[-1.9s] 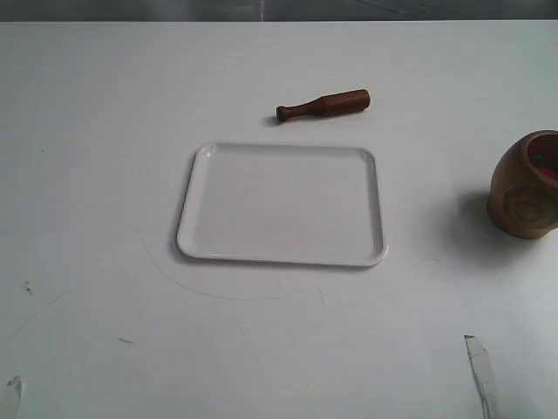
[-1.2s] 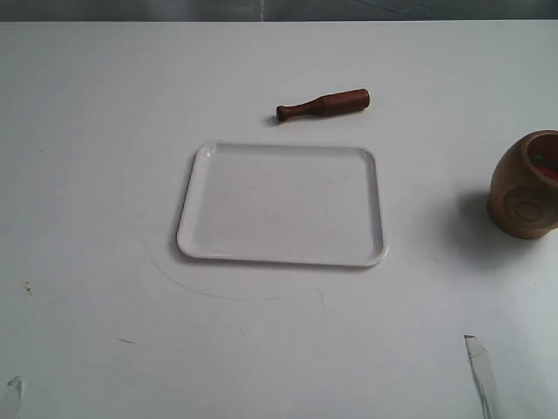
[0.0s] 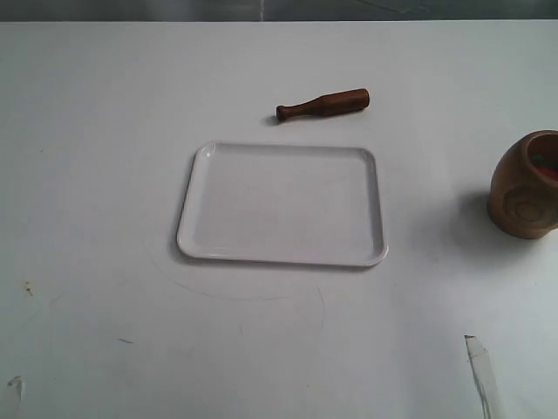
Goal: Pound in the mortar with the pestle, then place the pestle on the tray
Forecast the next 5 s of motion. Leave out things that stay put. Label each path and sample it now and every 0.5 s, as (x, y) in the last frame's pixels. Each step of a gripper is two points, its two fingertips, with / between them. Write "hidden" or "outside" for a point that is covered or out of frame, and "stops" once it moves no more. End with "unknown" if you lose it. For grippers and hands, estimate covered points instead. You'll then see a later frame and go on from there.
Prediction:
brown wooden pestle: (324, 105) (324, 105) (324, 105) (324, 105) (326, 100) (317, 65) hidden hidden (548, 52) hidden hidden
robot's right gripper: outside outside (327, 61)/(328, 48) (307, 119)/(305, 91) (309, 120)/(308, 106) (292, 80)/(294, 65) outside outside outside outside outside

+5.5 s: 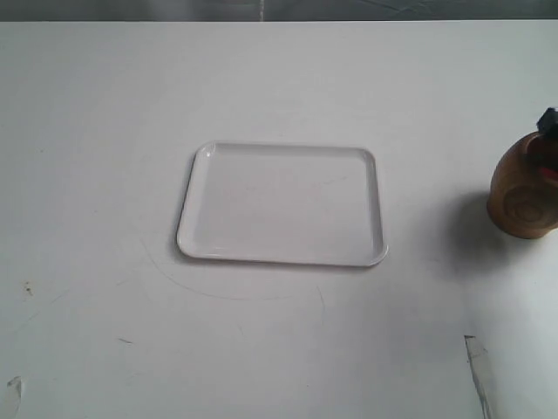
brown wooden pestle: hidden hidden hidden hidden hidden hidden (385, 66) (307, 135) (264, 190) (255, 218) (248, 236)
robot's right gripper: outside outside outside outside outside outside (371, 19)/outside (225, 138)/(233, 119) (226, 172)/(233, 154) (309, 84)/(328, 59) (485, 14)/(485, 14)

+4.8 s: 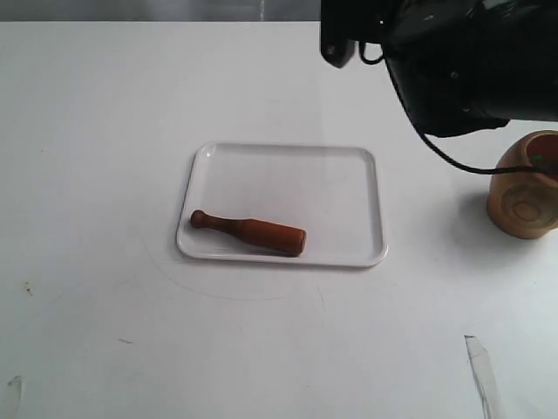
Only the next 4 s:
robot's right gripper: outside outside outside outside (549, 238)/(549, 238) outside outside stops

